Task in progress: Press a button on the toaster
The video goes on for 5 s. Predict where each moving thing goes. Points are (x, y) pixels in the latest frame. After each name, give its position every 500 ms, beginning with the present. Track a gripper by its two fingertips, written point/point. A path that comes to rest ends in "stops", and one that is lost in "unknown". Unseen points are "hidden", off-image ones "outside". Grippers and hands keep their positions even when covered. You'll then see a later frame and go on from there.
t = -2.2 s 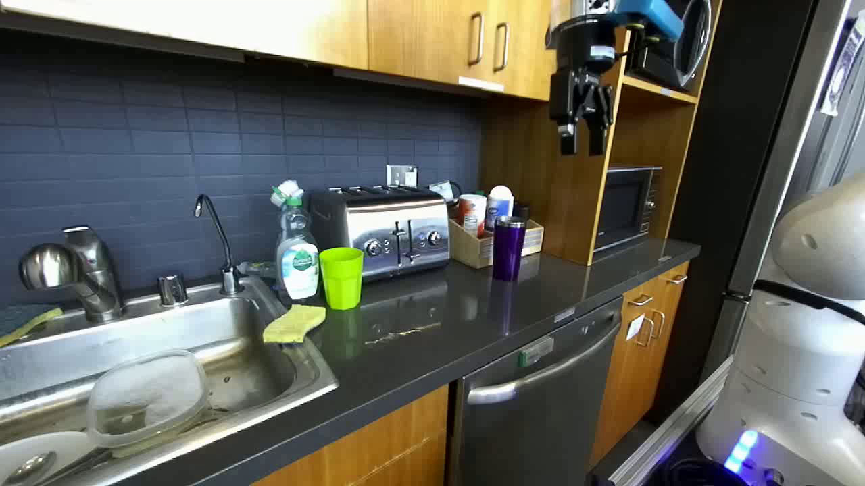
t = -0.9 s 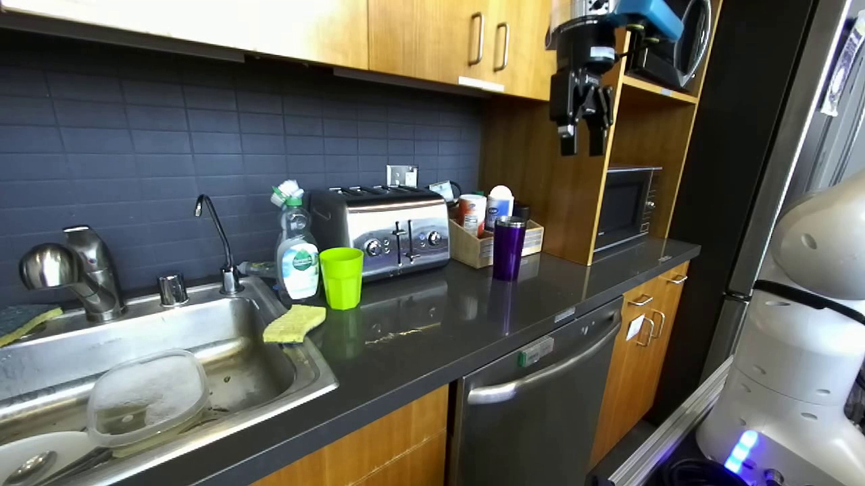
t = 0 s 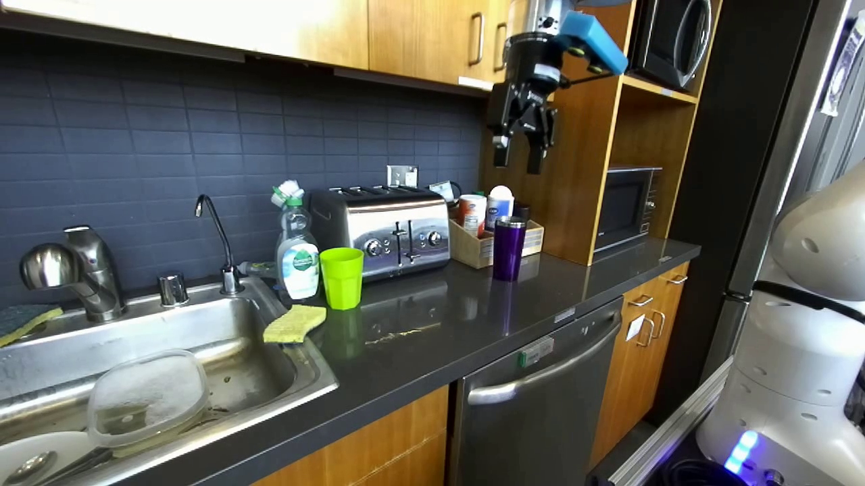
gripper: (531, 173)/(501, 166) (479, 181)/(440, 166) (450, 197)/(407, 179) (447, 195)/(405, 177) (453, 186)/(413, 171) (453, 187)/(412, 171) (453, 187)/(412, 171) (456, 191)/(417, 175) (457, 201)/(421, 183) (463, 213)/(430, 192) (461, 228)/(431, 204)

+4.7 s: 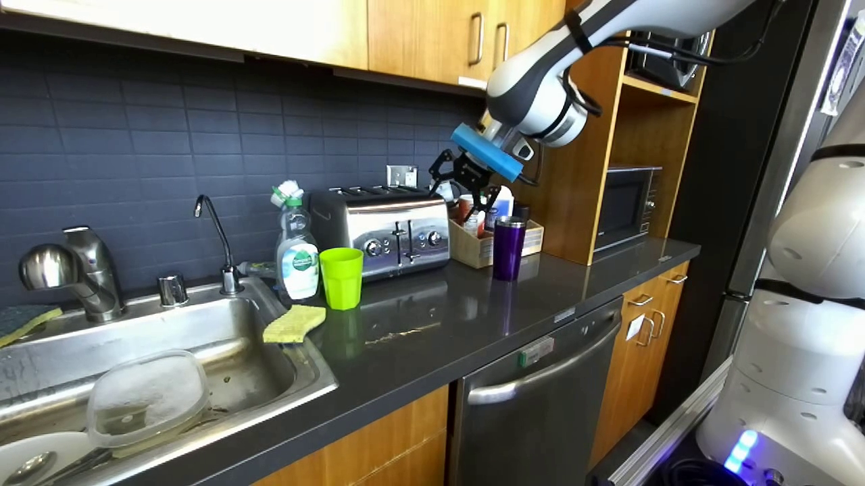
gripper: (464, 220)/(432, 198) (457, 231)/(430, 207) (440, 221)/(428, 207) (431, 201)/(431, 201) (435, 215)/(435, 215) (432, 229)/(432, 228) (432, 236)/(432, 236) (424, 235)/(424, 235) stops

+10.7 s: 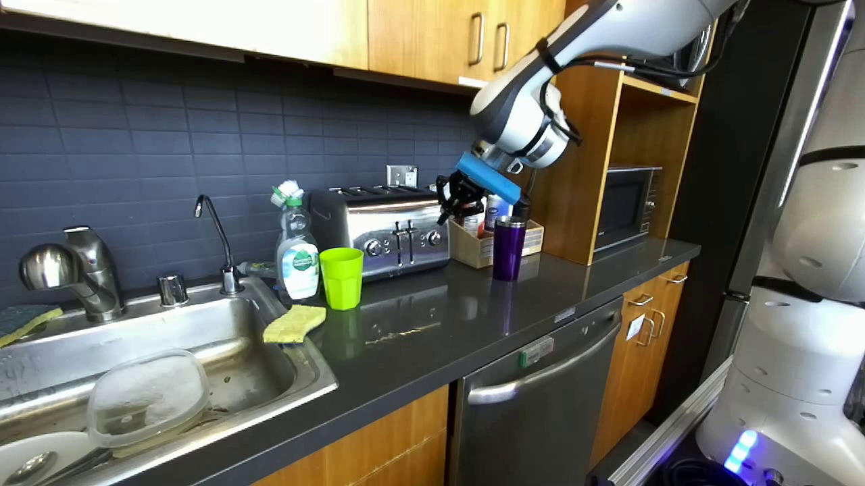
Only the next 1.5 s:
gripper: (440, 223)/(439, 223) (454, 202)/(454, 202) (494, 186)/(493, 186) (536, 185)/(535, 184)

